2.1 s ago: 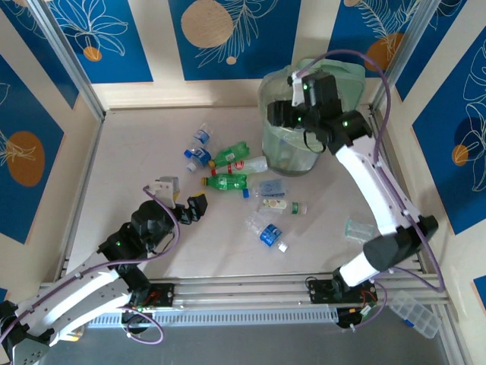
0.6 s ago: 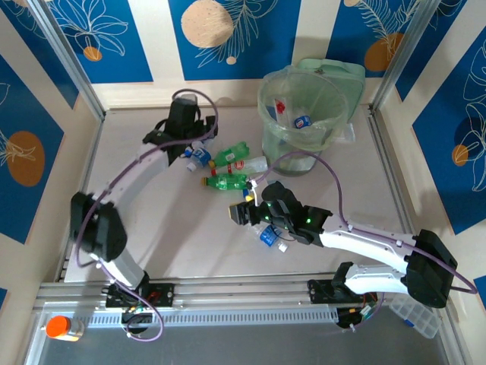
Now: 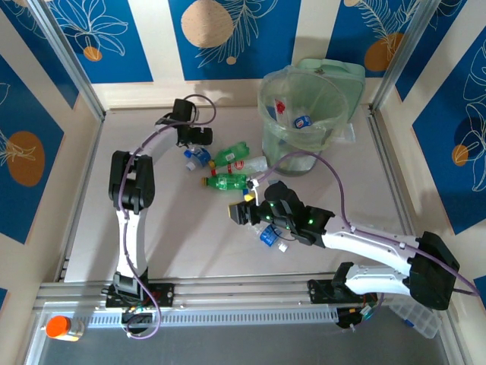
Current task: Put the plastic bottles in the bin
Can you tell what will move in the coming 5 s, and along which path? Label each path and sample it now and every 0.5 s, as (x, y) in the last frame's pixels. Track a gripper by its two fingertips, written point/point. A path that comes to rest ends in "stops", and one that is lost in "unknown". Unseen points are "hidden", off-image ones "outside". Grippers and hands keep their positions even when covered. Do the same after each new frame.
blue-label bottle with blue cap: (199, 140) (199, 140) (198, 140) (197, 140) (192, 141) (193, 140) (183, 125) (222, 179) (233, 190) (243, 201) (250, 207)
robot's left gripper: (185, 138)/(208, 139) (189, 135)/(208, 135) (191, 137)/(206, 137) (191, 137)/(203, 138) (183, 137)/(199, 138) (187, 140)/(198, 141) (180, 123)/(192, 124) (219, 174)/(231, 178) (233, 194)/(243, 199) (249, 201)/(257, 208) (253, 204)/(260, 211)
robot's right gripper: (231, 205)/(246, 197) (229, 209)/(244, 200) (229, 210)/(243, 201) (228, 210)/(243, 201) (228, 211)/(242, 202) (228, 211)/(242, 202) (230, 207)/(245, 198) (246, 198)/(261, 190) (255, 191)/(272, 184) (252, 191)/(265, 186) (251, 192)/(257, 191)

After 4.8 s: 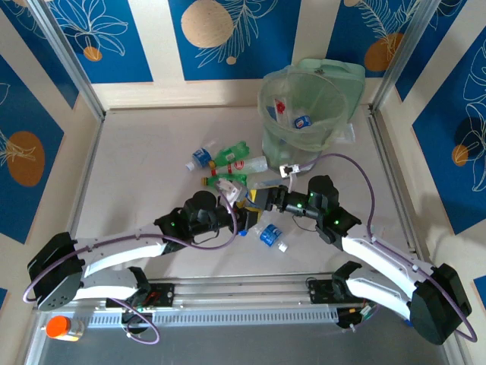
blue-label bottle with blue cap: (249, 208) (251, 206) (267, 183) (307, 88) (300, 96) (296, 109) (291, 111) stops
robot's left gripper: (252, 204)/(260, 211) (251, 201)/(263, 214) (211, 182)/(231, 193) (202, 182)/(224, 190) (204, 184)/(226, 192) (205, 185)/(227, 193) (204, 185)/(226, 193) (200, 184)/(224, 191) (194, 181)/(219, 187) (190, 151)/(216, 151) (201, 135)/(222, 138)
robot's right gripper: (251, 192)/(260, 190) (251, 193)/(257, 191) (267, 168)/(277, 165) (309, 68)/(324, 72) (297, 79)/(311, 82) (287, 100)/(303, 101) (280, 103)/(300, 103) (280, 86)/(305, 84) (251, 165)/(272, 157) (249, 206)/(266, 198) (250, 196)/(267, 189)

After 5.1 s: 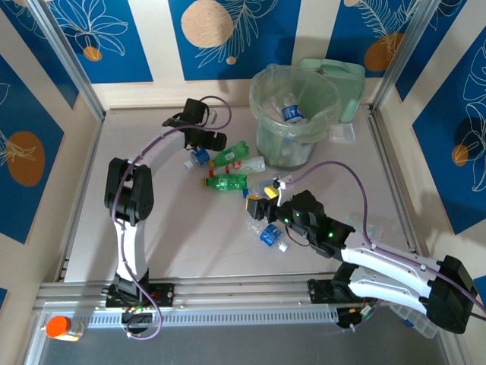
blue-label bottle with white cap: (203, 153) (203, 154) (201, 155) (199, 148) (211, 166) (227, 193) (235, 202) (240, 206) (250, 197) (281, 131) (299, 94)
robot's left gripper: (200, 139)/(221, 143) (196, 145)/(216, 152) (194, 148)/(211, 155) (197, 148)/(210, 152) (205, 136)/(219, 138) (225, 192)/(237, 200) (243, 195)/(253, 206) (251, 203)/(258, 215) (241, 193)/(255, 214) (198, 179)/(222, 191) (202, 182)/(225, 193)
robot's right gripper: (249, 197)/(266, 189) (243, 203)/(259, 196) (237, 205)/(253, 197) (238, 204)/(254, 196) (247, 196)/(264, 189) (266, 189)/(282, 184) (248, 199)/(261, 190) (248, 197)/(255, 192) (252, 194)/(260, 189) (276, 127)/(291, 125) (311, 65)/(323, 72)

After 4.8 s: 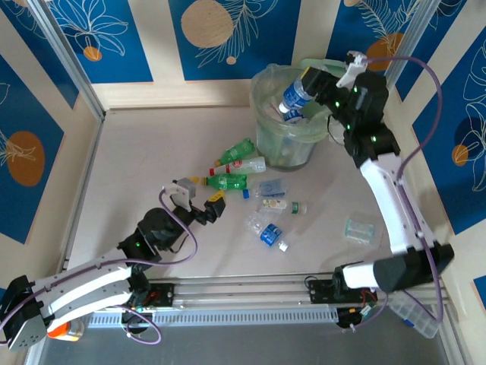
blue-label bottle with white cap: (299, 92) (298, 96) (294, 107) (291, 113) stops
blue-label bottle with white cap: (266, 232) (266, 232) (266, 232) (266, 232) (266, 232) (266, 232) (266, 232) (266, 234) (264, 234) (261, 221) (269, 179)
robot's left gripper: (199, 180)/(222, 191) (204, 183)/(226, 194) (204, 183)/(227, 195) (203, 183)/(227, 195) (202, 183)/(226, 194) (193, 184)/(219, 191) (169, 191)/(195, 186) (172, 198)/(196, 191) (175, 198)/(198, 191) (185, 193)/(207, 188) (195, 190)/(215, 187)
robot's right gripper: (309, 71)/(323, 76) (306, 72)/(316, 81) (284, 80)/(299, 89) (282, 87)/(302, 95) (269, 96)/(294, 95) (247, 193)/(267, 183) (253, 213)/(273, 204) (250, 227)/(267, 216) (253, 229)/(265, 221) (245, 221)/(256, 212) (263, 159)/(278, 150)

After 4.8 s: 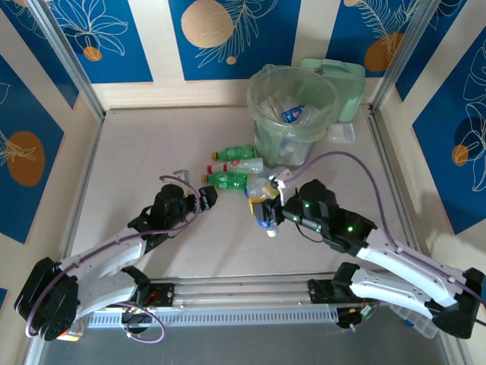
blue-label bottle with white cap: (263, 205) (279, 140) (296, 75) (291, 93) (286, 108) stops
robot's left gripper: (191, 192)/(212, 188) (197, 190)/(217, 187) (200, 189)/(218, 186) (201, 190)/(220, 188) (201, 190)/(220, 188) (198, 190)/(217, 187) (196, 190)/(216, 187) (194, 188)/(215, 185) (192, 191)/(210, 176) (205, 188)/(217, 171) (209, 178)/(217, 164)
robot's right gripper: (252, 199)/(263, 189) (286, 83)/(303, 81) (291, 59)/(305, 61) (278, 94)/(290, 96) (275, 94)/(294, 98) (270, 89)/(291, 88) (262, 144)/(279, 141) (267, 186)/(283, 187) (275, 182)/(288, 186) (275, 179)/(287, 182) (272, 181)/(284, 184)

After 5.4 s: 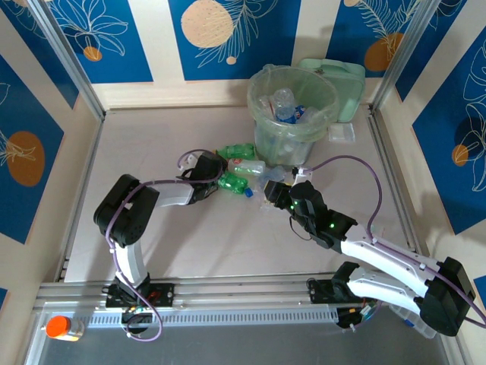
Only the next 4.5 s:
green bottle with yellow cap: (229, 181) (230, 181) (228, 183) (225, 185) (226, 189) (230, 196) (234, 203) (239, 199) (244, 170) (290, 74)
robot's left gripper: (207, 179)/(219, 162) (214, 174)/(222, 165) (211, 177)/(217, 169) (208, 171)/(215, 165) (223, 169)/(230, 170) (232, 175)/(235, 179) (237, 178)/(238, 184) (235, 178)/(239, 188) (186, 174)/(204, 177) (186, 178)/(204, 179)
robot's right gripper: (271, 182)/(283, 184) (272, 181)/(284, 183) (272, 181)/(284, 183) (258, 186)/(272, 184) (245, 199)/(257, 189) (236, 204)/(248, 193) (230, 211)/(235, 201) (233, 208)/(238, 200) (233, 191)/(244, 182) (278, 72)/(294, 71)

